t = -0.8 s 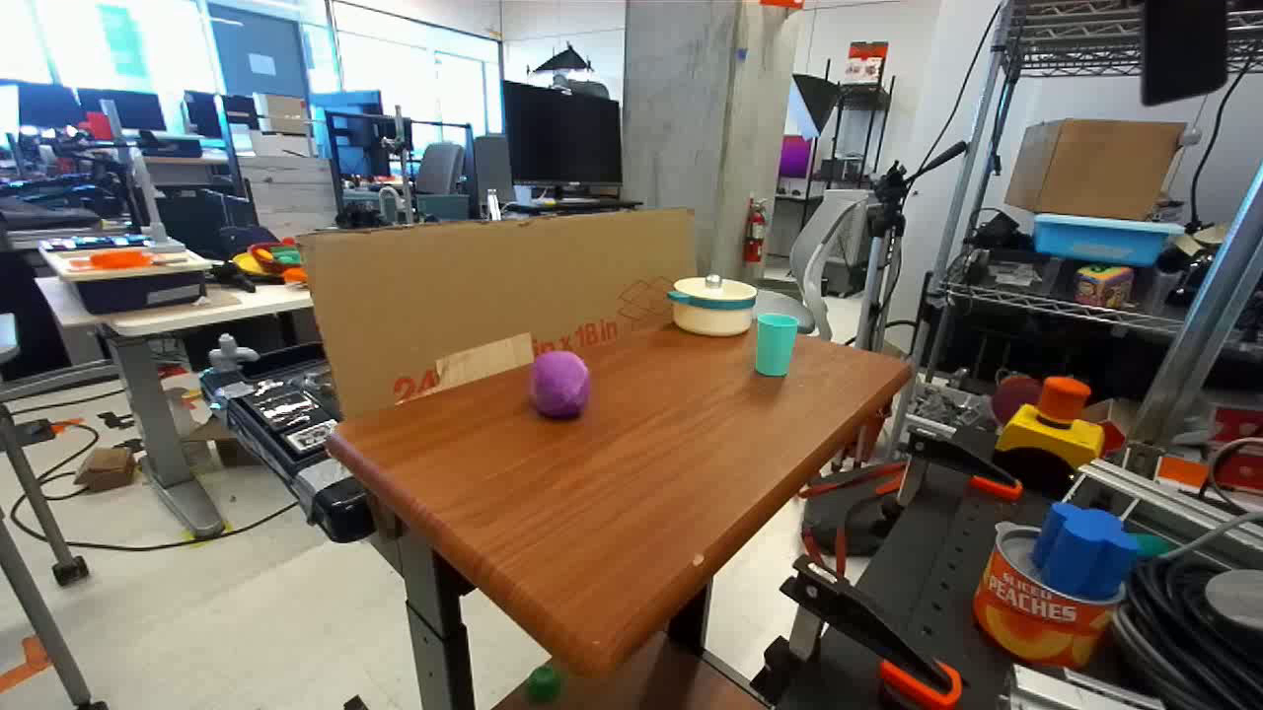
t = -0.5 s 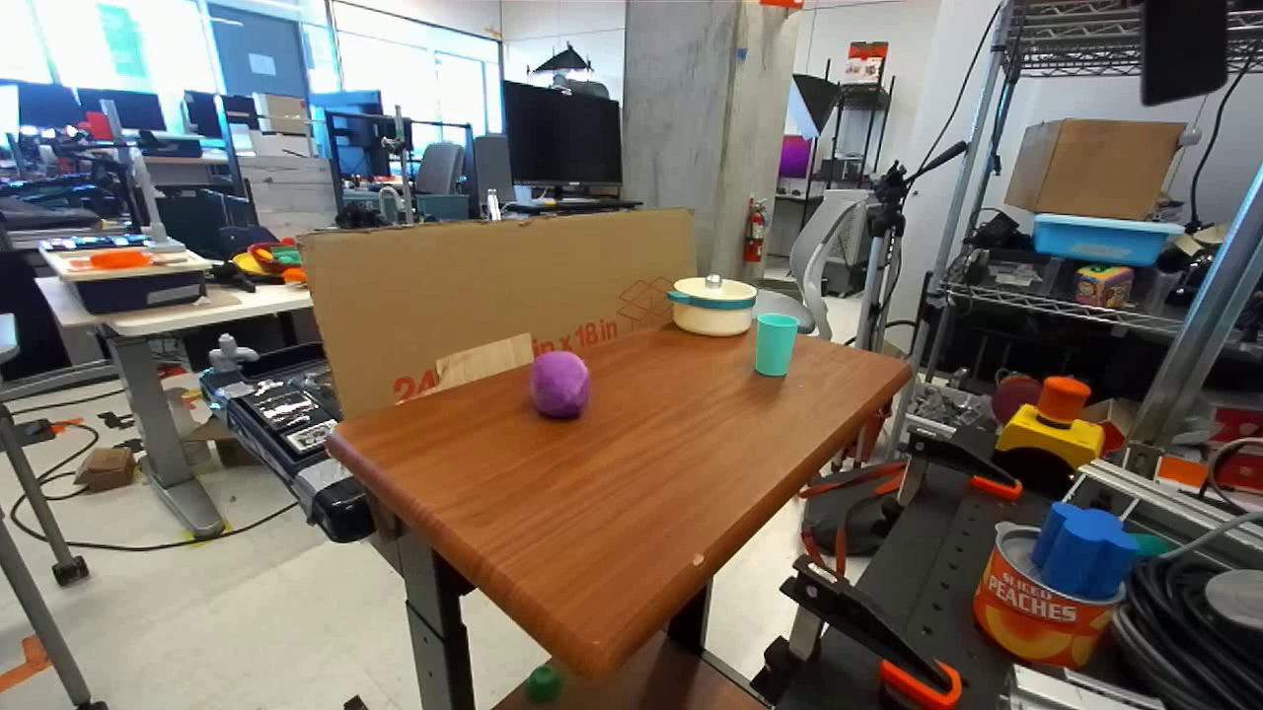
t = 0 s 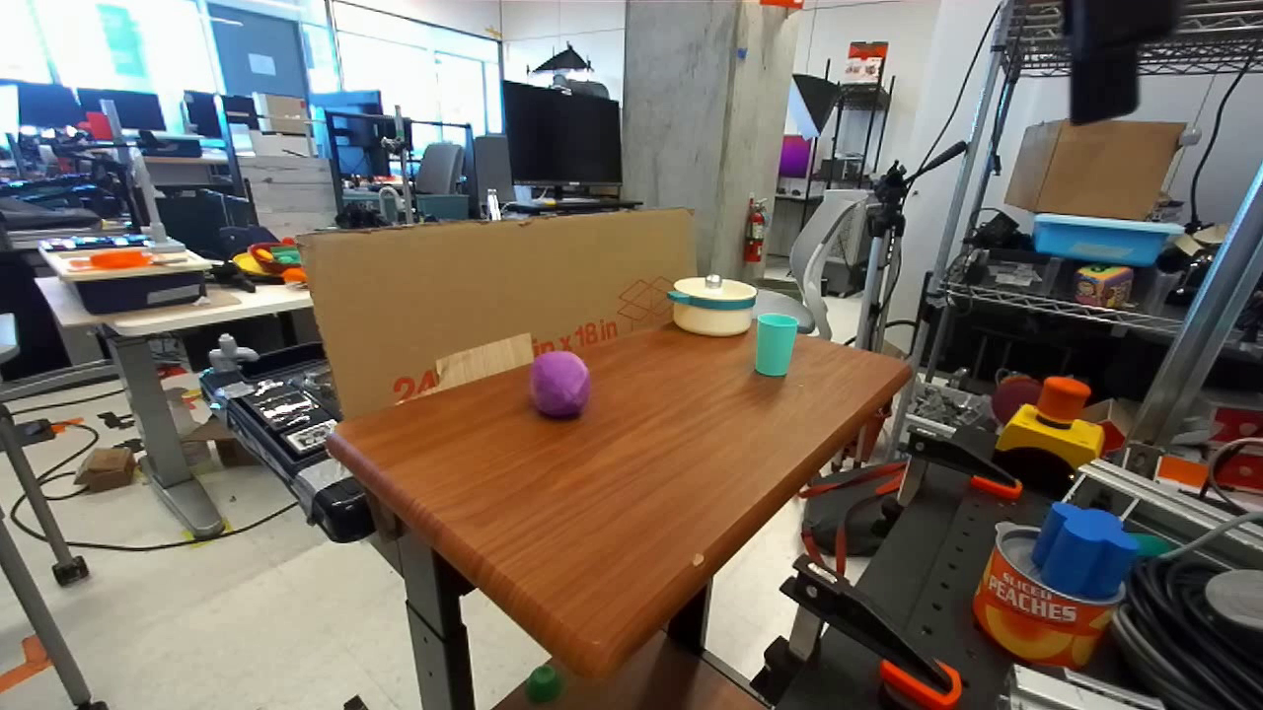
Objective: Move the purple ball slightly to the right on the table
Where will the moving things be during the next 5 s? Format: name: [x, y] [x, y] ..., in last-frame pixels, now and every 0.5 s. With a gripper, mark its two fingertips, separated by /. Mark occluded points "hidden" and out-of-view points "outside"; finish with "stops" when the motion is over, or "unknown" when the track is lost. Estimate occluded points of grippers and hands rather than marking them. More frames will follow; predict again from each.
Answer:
purple ball: [560, 385] [560, 385] [560, 385] [560, 385] [560, 385] [548, 387] [569, 362] [659, 357] [730, 363] [755, 385] [726, 395]
gripper: [1109, 114]/[1134, 48] [810, 162]/[741, 161] [734, 241]/[659, 260] [641, 282]/[557, 303] [608, 325]/[527, 349] [575, 389]/[519, 406] [552, 340]/[529, 346] [686, 355]/[665, 363] [739, 376]/[720, 383] [776, 401]/[754, 410] [775, 377]/[711, 405]

